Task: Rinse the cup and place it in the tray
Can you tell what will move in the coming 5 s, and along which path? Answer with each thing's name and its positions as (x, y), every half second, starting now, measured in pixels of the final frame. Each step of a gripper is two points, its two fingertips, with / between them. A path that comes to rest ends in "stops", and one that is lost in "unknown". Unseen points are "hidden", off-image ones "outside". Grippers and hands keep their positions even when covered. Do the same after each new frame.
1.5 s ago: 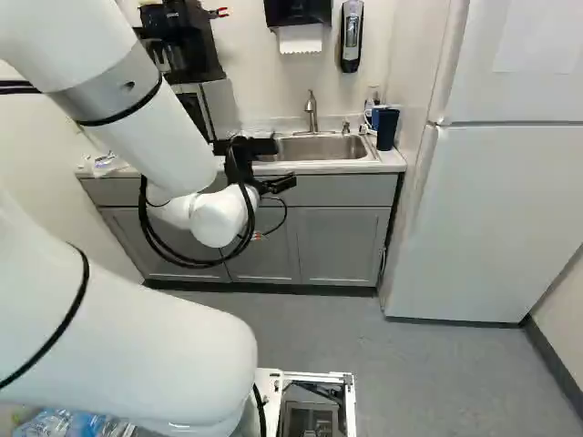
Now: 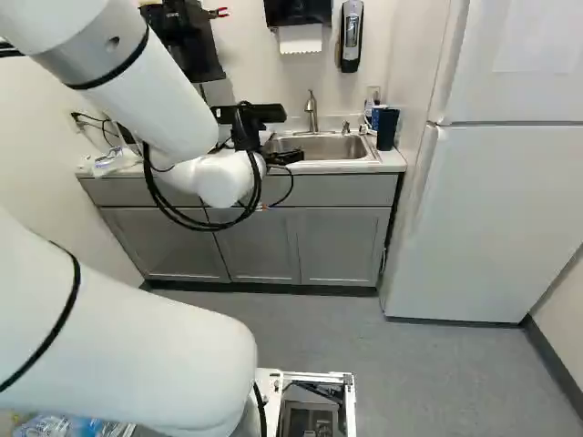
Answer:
black robot gripper: (251, 155)/(302, 154) (251, 145)/(302, 144) (250, 135)/(302, 134) (250, 126)/(302, 124) (249, 118)/(302, 116) (249, 110)/(302, 108) (248, 103)/(302, 102) (246, 96)/(302, 95) (245, 87)/(301, 86) (244, 78)/(301, 77) (244, 76)/(301, 76)

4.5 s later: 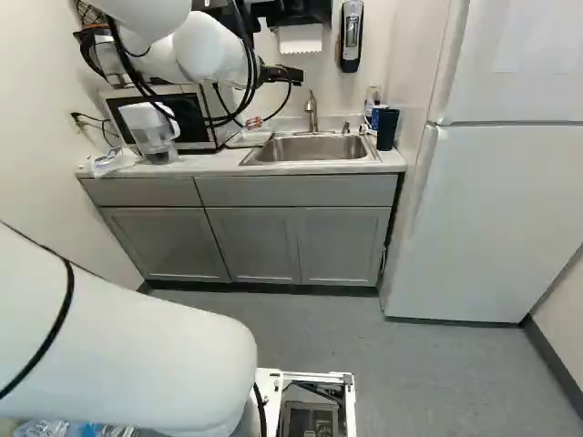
metal faucet handle: (311, 97) (311, 97) (310, 97) (307, 97) (303, 98) (297, 99) (281, 101) (267, 102) (256, 104) (251, 105) (249, 106)

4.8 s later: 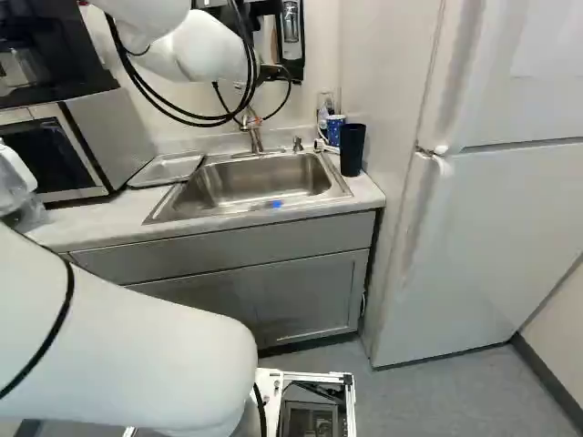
black robot gripper: (244, 76)/(301, 76) (243, 77)/(300, 76) (241, 80)/(297, 77) (238, 83)/(293, 80) (236, 89)/(289, 85) (235, 98)/(285, 94) (234, 103)/(282, 99) (235, 105)/(282, 101) stops

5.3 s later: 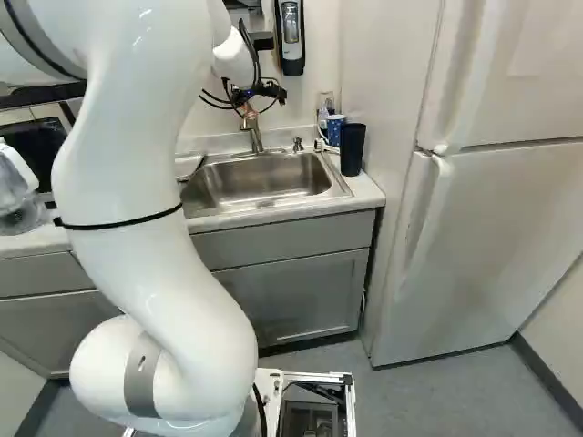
black robot gripper: (240, 104)/(283, 100) (240, 104)/(284, 100) (240, 102)/(284, 98) (241, 97)/(284, 94) (241, 95)/(284, 92) (240, 95)/(283, 92) (234, 96)/(279, 93) (229, 102)/(274, 100) (223, 108)/(270, 106) (228, 120)/(277, 118) (230, 130)/(281, 127)

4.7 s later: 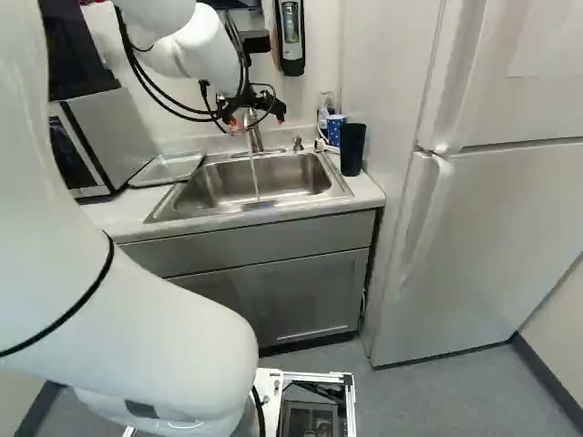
black robot gripper: (230, 125)/(281, 123) (230, 134)/(281, 130) (230, 137)/(281, 134) (240, 137)/(294, 136) (252, 137)/(306, 136) (256, 139)/(308, 139) (263, 142)/(313, 144) (273, 146)/(321, 150) (288, 149)/(335, 157) (304, 148)/(349, 157) (313, 144)/(356, 152)

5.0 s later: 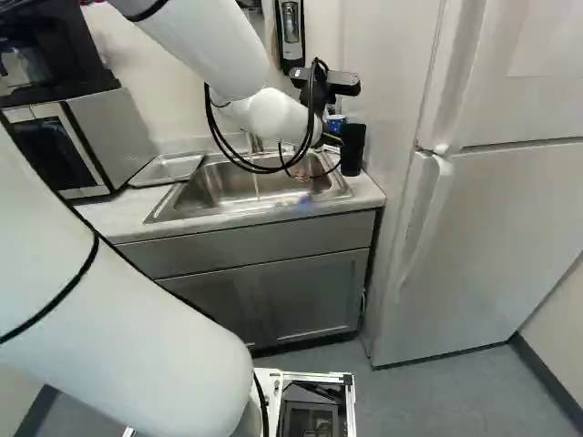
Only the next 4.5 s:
black robot gripper: (313, 144)/(356, 152) (317, 144)/(359, 154) (321, 143)/(361, 155) (324, 143)/(364, 157) (325, 146)/(365, 158) (327, 148)/(367, 160) (330, 147)/(368, 158) (331, 144)/(367, 154) (331, 144)/(369, 149) (332, 144)/(369, 147)

